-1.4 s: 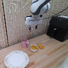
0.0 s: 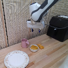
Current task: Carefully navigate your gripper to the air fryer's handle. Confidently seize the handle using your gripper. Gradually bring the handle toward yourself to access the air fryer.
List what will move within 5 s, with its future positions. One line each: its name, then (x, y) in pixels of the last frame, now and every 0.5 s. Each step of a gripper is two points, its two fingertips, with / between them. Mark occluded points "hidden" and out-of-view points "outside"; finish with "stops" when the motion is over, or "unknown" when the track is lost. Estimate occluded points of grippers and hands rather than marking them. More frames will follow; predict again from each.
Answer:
gripper: (39, 32)/(33, 31) (40, 32)/(35, 31) (41, 30)/(36, 28) (43, 28)/(38, 26) (47, 29)/(42, 27) (50, 31)/(46, 29) (54, 31)/(50, 30) (57, 32)/(53, 30) (58, 32)/(54, 30) (56, 32)/(54, 31) (56, 32)/(54, 32)

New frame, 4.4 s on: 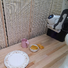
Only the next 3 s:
black air fryer basket: (58, 32) (58, 32) (57, 32) (56, 33) (55, 33) (53, 34) (52, 35)
gripper: (56, 32)/(54, 31) (56, 32)/(54, 32) (55, 33)/(53, 33) (53, 34)/(51, 33) (53, 34)/(50, 33) (50, 35)/(48, 34) (48, 38)/(46, 37)

